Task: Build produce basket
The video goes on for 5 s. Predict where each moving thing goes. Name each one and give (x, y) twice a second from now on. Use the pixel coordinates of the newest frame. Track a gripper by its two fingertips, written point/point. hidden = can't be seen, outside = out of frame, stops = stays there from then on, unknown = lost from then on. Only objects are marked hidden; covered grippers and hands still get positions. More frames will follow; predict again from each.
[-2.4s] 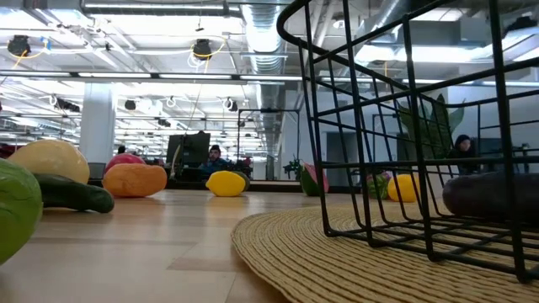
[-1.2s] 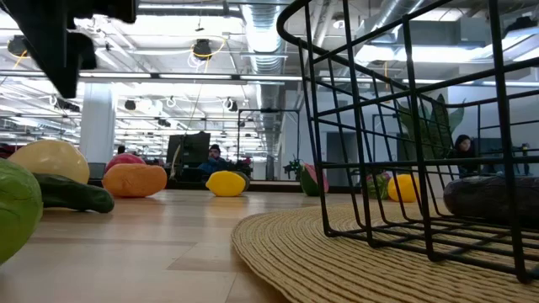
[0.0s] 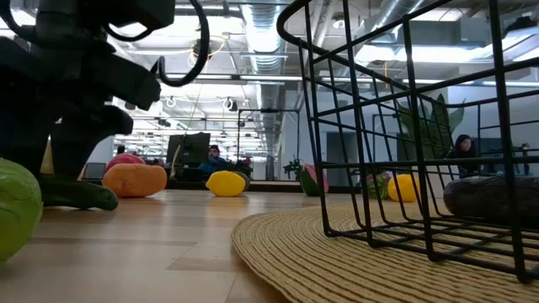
dark green cucumber: (64, 192) (62, 192) (85, 163) (172, 49) (221, 2) (222, 0) (206, 0) hidden hidden hidden hidden
robot's left gripper: (63, 189)/(27, 187) (64, 209)/(31, 207) (96, 183)/(92, 181) (213, 43)/(211, 38) outside outside (221, 5)/(220, 2) (203, 5)/(201, 3) outside outside outside
robot's right gripper: outside outside outside outside outside outside outside (470, 6)/(470, 6) outside outside outside

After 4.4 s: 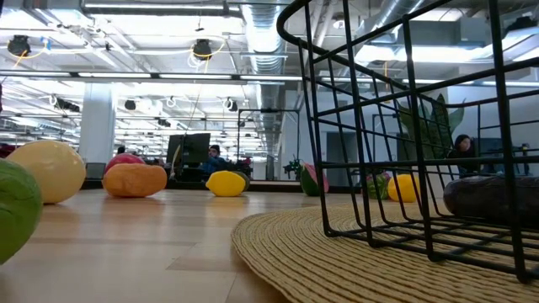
dark green cucumber: hidden hidden hidden hidden hidden hidden hidden hidden (512, 35) (517, 69) (518, 96)
robot's right gripper: outside outside outside outside outside outside outside outside (505, 14)/(503, 17) (498, 57)/(495, 60) (484, 79)/(482, 81)

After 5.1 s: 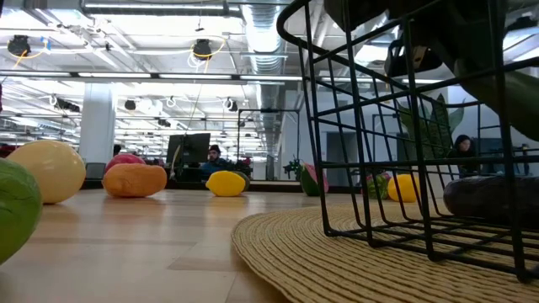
dark green cucumber: (518, 101) (529, 103) (524, 111) (520, 120) (515, 128) (487, 202) stops
robot's left gripper: outside outside outside outside outside outside outside (82, 28)/(87, 10) outside outside outside
robot's right gripper: (486, 79)/(484, 81) (514, 96)/(512, 98) (513, 92)/(507, 98) (507, 92)/(492, 106) (491, 99)/(476, 115) (488, 85)/(467, 112) (399, 5)/(396, 26) outside outside outside outside

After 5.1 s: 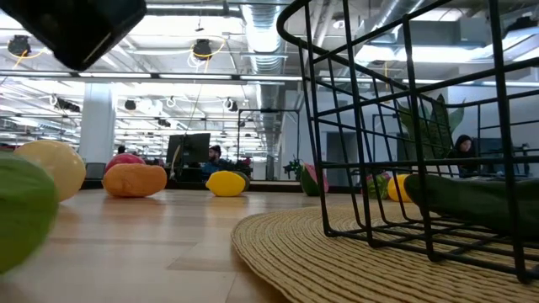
light green wrinkled gourd: (10, 213) (27, 189) (77, 48) hidden hidden hidden hidden hidden hidden hidden hidden
robot's left gripper: outside outside (72, 14)/(73, 13) outside outside outside outside outside outside outside outside

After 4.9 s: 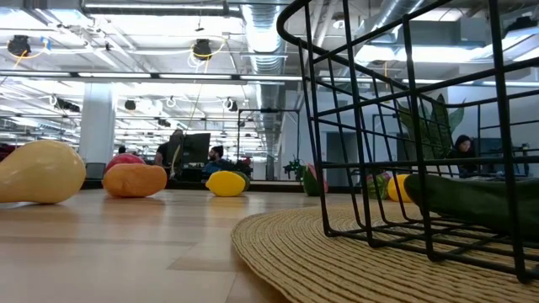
light green wrinkled gourd: hidden hidden hidden (490, 54) (487, 116) (490, 140) (487, 150) (490, 204) stops
robot's left gripper: outside outside outside outside outside outside outside outside outside (135, 31)/(138, 27) (150, 50)/(157, 41)
robot's right gripper: outside outside outside (486, 54)/(481, 66) (492, 115)/(485, 122) (505, 139)/(496, 144) (512, 132)/(489, 146) (484, 21)/(468, 56) outside outside (414, 21)/(419, 27)

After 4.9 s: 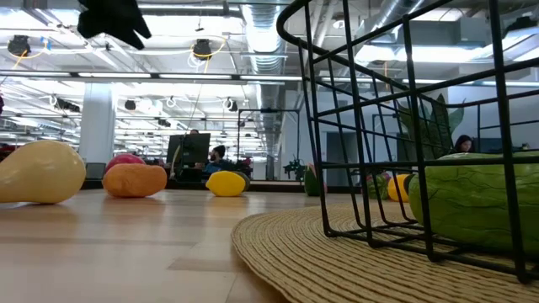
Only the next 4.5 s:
robot's left gripper: (145, 49)/(150, 40) (158, 69)/(167, 62) (116, 61)/(125, 54) (133, 87)/(141, 76) (136, 87)/(144, 75) (140, 82)/(147, 70) (140, 82)/(146, 71) (140, 82)/(146, 71) (140, 82)/(146, 71) (135, 87)/(141, 76)
robot's right gripper: (403, 1)/(408, 9) (434, 83)/(438, 84) (452, 63)/(459, 65) (448, 51)/(455, 58) (419, 104)/(433, 112) (399, 145)/(418, 150) (383, 158)/(404, 162) (388, 157)/(415, 160) (395, 176)/(425, 176) (382, 192)/(410, 193)

